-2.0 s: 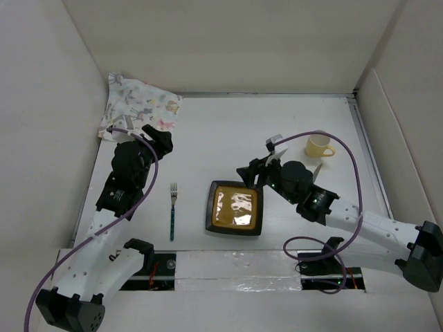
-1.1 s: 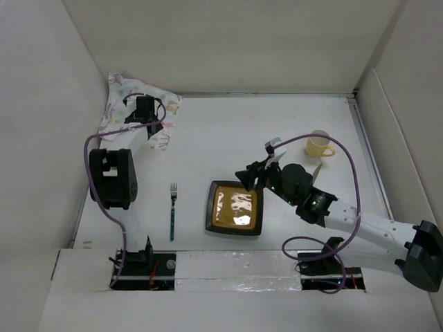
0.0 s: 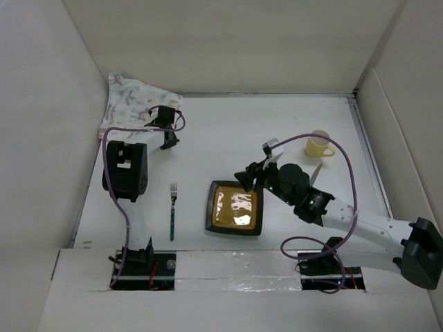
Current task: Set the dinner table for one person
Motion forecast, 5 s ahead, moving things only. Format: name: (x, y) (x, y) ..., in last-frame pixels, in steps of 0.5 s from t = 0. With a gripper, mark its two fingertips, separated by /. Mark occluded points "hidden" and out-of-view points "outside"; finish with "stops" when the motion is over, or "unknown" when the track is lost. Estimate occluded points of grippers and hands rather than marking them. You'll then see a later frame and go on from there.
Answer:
animal-print cloth placemat: (141, 112) (141, 112) (141, 112) (141, 112) (144, 112) (188, 125) (197, 127) (197, 127) (197, 127) (203, 129) (206, 129)
robot's left gripper: (170, 146)/(172, 145) (244, 117)/(248, 117) (161, 139)/(174, 134) (161, 141)/(173, 138) (169, 140)/(171, 140) (234, 120)/(245, 116) (192, 112)/(202, 105) (143, 124)/(150, 114) (142, 128)/(150, 117) (145, 130)/(155, 115) (154, 133)/(162, 121)
robot's right gripper: (235, 173)/(244, 168) (238, 169)/(248, 165) (243, 168)/(252, 164) (244, 168)/(253, 164) (244, 168)/(253, 164) (243, 169)/(254, 165) (221, 167)/(221, 167) (179, 167)/(190, 161) (181, 164)/(187, 160) (211, 157)/(211, 157) (223, 153)/(223, 153)

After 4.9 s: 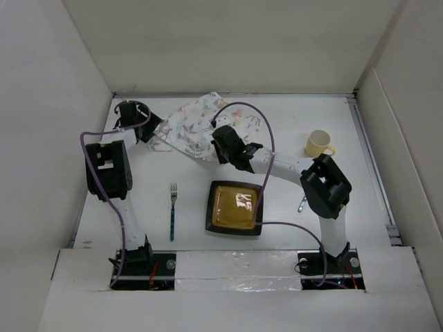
animal-print cloth placemat: (206, 129) (206, 127) (202, 125) (199, 76) (230, 123) (238, 129) (240, 130) (240, 131) (236, 133) (231, 140) (226, 143)
robot's left gripper: (153, 132)/(162, 120) (152, 133)/(159, 123) (157, 122)/(158, 121) (156, 42)/(157, 40) (162, 151)/(170, 141) (161, 140)/(172, 129) (164, 131)/(175, 125) (167, 126)/(173, 123) (166, 137)/(168, 136) (157, 166)/(159, 165) (153, 168)/(154, 167)
robot's right gripper: (223, 152)/(223, 152) (226, 146)/(226, 146) (235, 138)/(235, 138) (278, 59)/(278, 59) (279, 149)/(279, 149) (281, 144)/(290, 145) (267, 157)/(267, 157) (260, 158)/(260, 158) (258, 167)/(267, 166) (273, 167)/(282, 167) (276, 166)/(284, 167)

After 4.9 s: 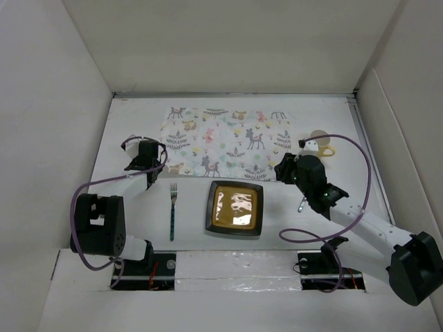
robot's left gripper: (153, 168)/(154, 166) (151, 168)/(155, 165) (156, 130)/(166, 126) (153, 162)/(165, 154) (149, 179)/(159, 169) (154, 173)/(156, 171) (154, 179)/(155, 178) (152, 183)/(157, 178) (150, 144)/(163, 135) (149, 146)/(165, 143) (145, 146)/(162, 143)
robot's right gripper: (276, 166)/(284, 167) (280, 165)/(280, 165) (268, 179)/(268, 179) (270, 183)/(281, 184) (264, 183)/(274, 183) (262, 183)/(273, 183) (261, 185)/(272, 184) (260, 195)/(271, 193) (255, 214)/(267, 213) (254, 209)/(259, 210) (251, 207)/(252, 207)

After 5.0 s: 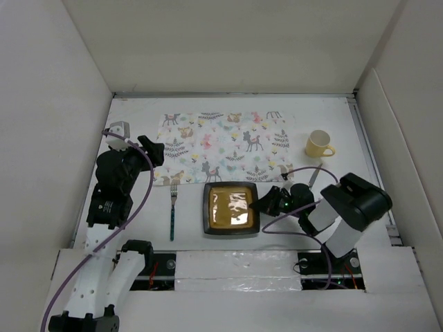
square brown plate with black rim: (231, 208) (230, 216) (225, 169) (217, 140) (219, 138) (220, 143) stops
yellow mug: (319, 144) (319, 144) (319, 144) (319, 144) (319, 144) (319, 144) (319, 144) (319, 144) (319, 142) (314, 130) (280, 113)
robot's right gripper: (251, 207)/(251, 207) (247, 209)/(247, 209) (242, 162)/(243, 162) (233, 130)/(233, 131) (237, 136)/(237, 136) (236, 139)/(240, 142) (256, 125)/(256, 125) (331, 125)/(339, 131) (329, 141)/(333, 145) (324, 130)/(324, 130) (286, 104)/(287, 105)

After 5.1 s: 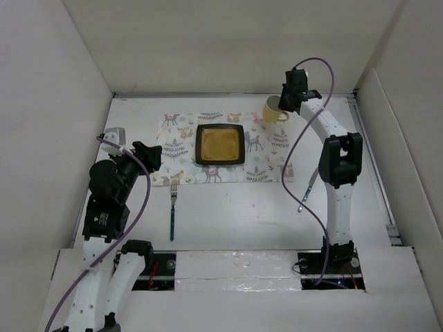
knife with teal handle: (310, 187) (310, 187) (310, 187) (310, 187) (310, 187) (311, 185) (315, 176) (281, 137) (262, 147) (257, 150) (257, 150)
robot's left gripper: (146, 147)/(160, 146) (146, 147)/(160, 146) (146, 147)/(160, 146) (151, 147)/(154, 147) (141, 149)/(152, 148) (142, 151)/(154, 152) (141, 153)/(153, 153) (142, 151)/(154, 151) (144, 150)/(156, 149) (144, 149)/(158, 148) (151, 155)/(166, 152)
robot's right gripper: (284, 107)/(285, 107) (284, 110)/(284, 110) (279, 106)/(288, 109) (292, 132)/(292, 132) (303, 179)/(313, 184) (305, 191)/(311, 194) (313, 187)/(313, 187) (268, 148)/(268, 148) (258, 152)/(258, 152) (257, 153)/(259, 153) (256, 143)/(265, 144)

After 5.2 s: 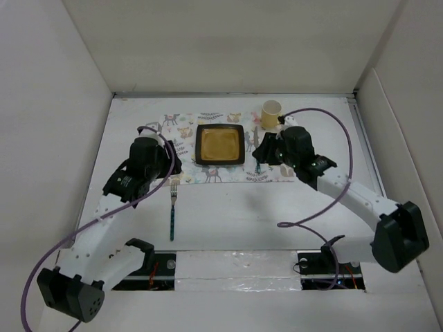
fork with teal handle: (173, 211) (173, 211) (173, 211) (173, 211) (181, 190) (186, 159) (179, 141) (175, 142) (179, 145) (178, 149) (177, 152)
robot's left gripper: (165, 164)/(179, 162) (170, 200)/(186, 197) (166, 211)/(180, 207) (168, 212)/(178, 209) (176, 208)/(180, 207) (190, 143)/(193, 142) (178, 140)/(182, 140) (177, 141)/(180, 141) (178, 145)/(181, 145) (178, 148)/(181, 148) (176, 153)/(179, 153)
robot's right gripper: (254, 153)/(262, 153) (263, 165)/(270, 164) (267, 163)/(274, 162) (268, 162)/(275, 161) (272, 160)/(279, 159) (267, 163)/(274, 162) (267, 164)/(274, 163) (263, 166)/(269, 165) stops

